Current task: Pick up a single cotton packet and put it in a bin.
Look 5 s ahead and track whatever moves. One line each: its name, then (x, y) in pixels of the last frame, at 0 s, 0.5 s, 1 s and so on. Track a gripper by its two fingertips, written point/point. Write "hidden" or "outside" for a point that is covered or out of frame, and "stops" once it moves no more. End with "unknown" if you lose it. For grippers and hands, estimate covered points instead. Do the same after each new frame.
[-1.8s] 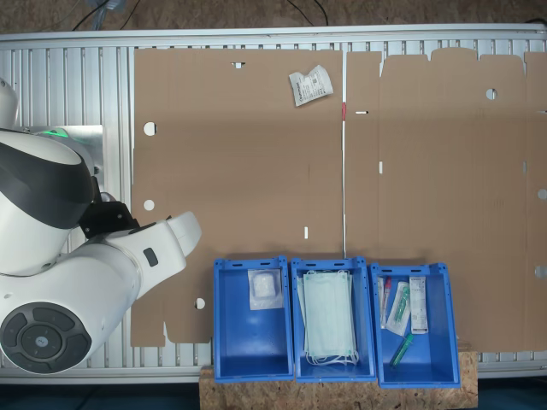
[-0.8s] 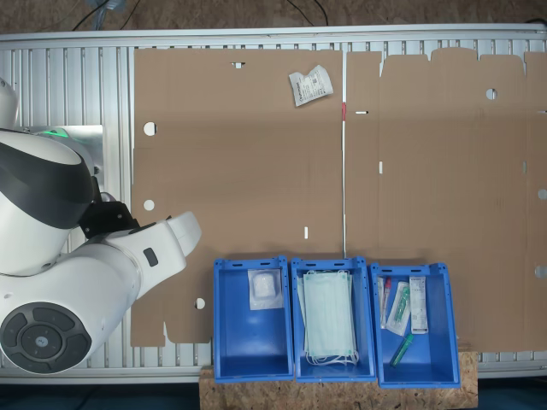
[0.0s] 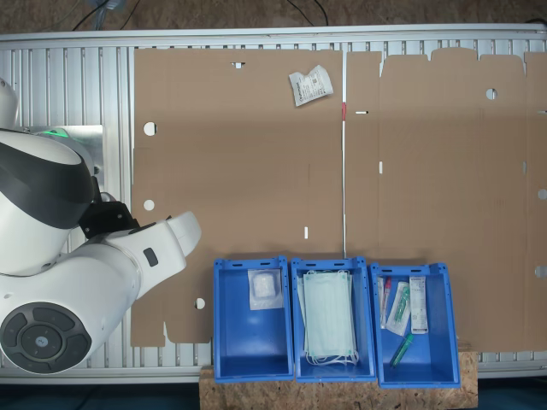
gripper: (171, 223)/(125, 242) (171, 223)/(125, 242) (171, 223)/(125, 242) (171, 223)/(125, 242) (171, 223)/(125, 242) (176, 211)/(130, 233) (189, 162)/(146, 189) (205, 126)/(161, 151) (229, 108)/(184, 127) (265, 80)/(222, 98) (289, 76)/(247, 90)

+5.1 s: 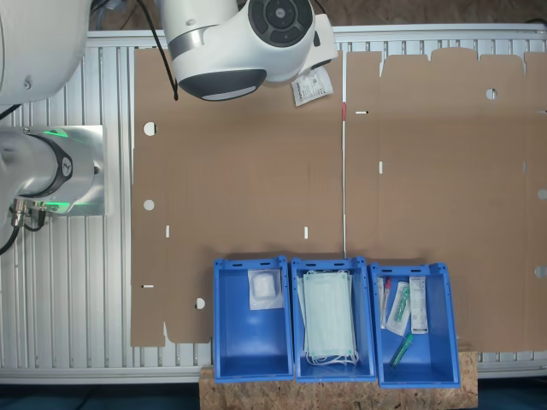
gripper: (294, 75)/(253, 88) (329, 61)/(288, 74) (342, 62)/(302, 73) (333, 74)/(296, 84) (330, 83)/(294, 91) stops

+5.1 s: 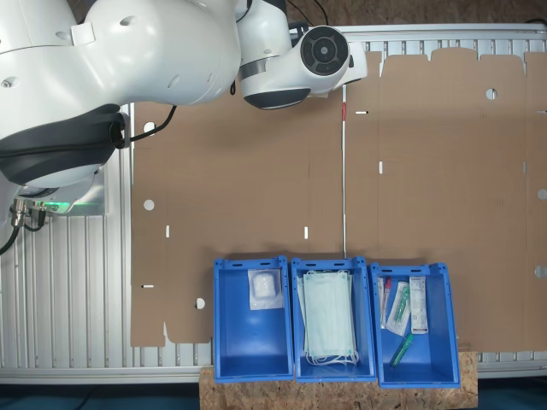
gripper: (328, 81)/(297, 89) (320, 83)/(306, 87) (316, 84)/(311, 86) (316, 84)/(311, 86) (317, 82)/(311, 83) (324, 79)/(318, 80) (316, 107)/(309, 108) (304, 176)/(296, 178) (280, 257)/(272, 258) (263, 306)/(256, 308) (259, 327)/(251, 328)

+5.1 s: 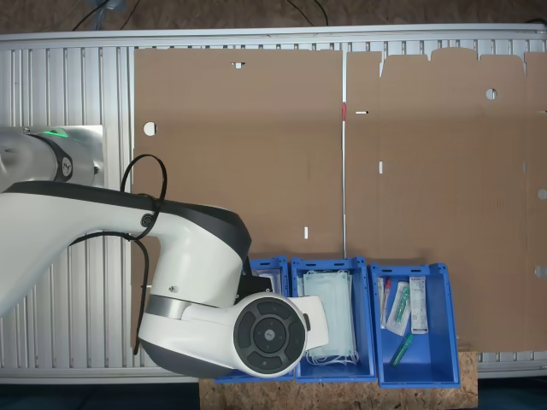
gripper: (260, 329)/(252, 330) (265, 322)/(257, 324) (267, 317)/(260, 318) (269, 315)/(262, 317) (269, 317)/(262, 319) (275, 316)/(254, 322) (287, 312)/(243, 326) stops

